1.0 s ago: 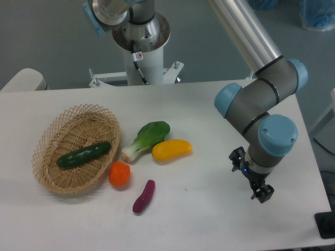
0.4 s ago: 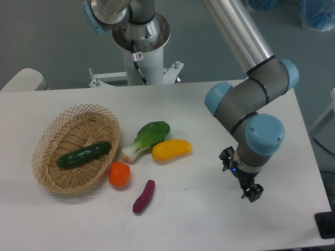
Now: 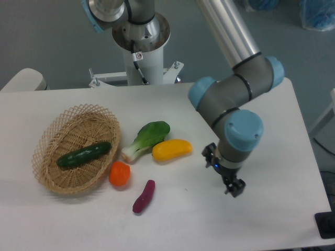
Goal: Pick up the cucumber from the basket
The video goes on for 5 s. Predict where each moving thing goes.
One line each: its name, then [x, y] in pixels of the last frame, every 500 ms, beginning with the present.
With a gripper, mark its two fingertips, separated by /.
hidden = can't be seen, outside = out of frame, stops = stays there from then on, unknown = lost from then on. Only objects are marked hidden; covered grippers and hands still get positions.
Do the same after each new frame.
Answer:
dark green cucumber: [84, 155] [84, 155] [84, 155] [84, 155] [84, 155] [84, 155] [79, 154] [110, 163] [141, 171] [173, 179] [210, 185]
gripper: [228, 192]/[210, 168] [186, 174]/[170, 150] [135, 159]/[121, 135] [99, 158]/[84, 136] [85, 161]/[70, 140] [81, 167]/[67, 150] [73, 163]/[70, 159] [88, 166]/[84, 163] [129, 176]/[124, 173] [173, 181]/[167, 178] [221, 192]/[216, 188]

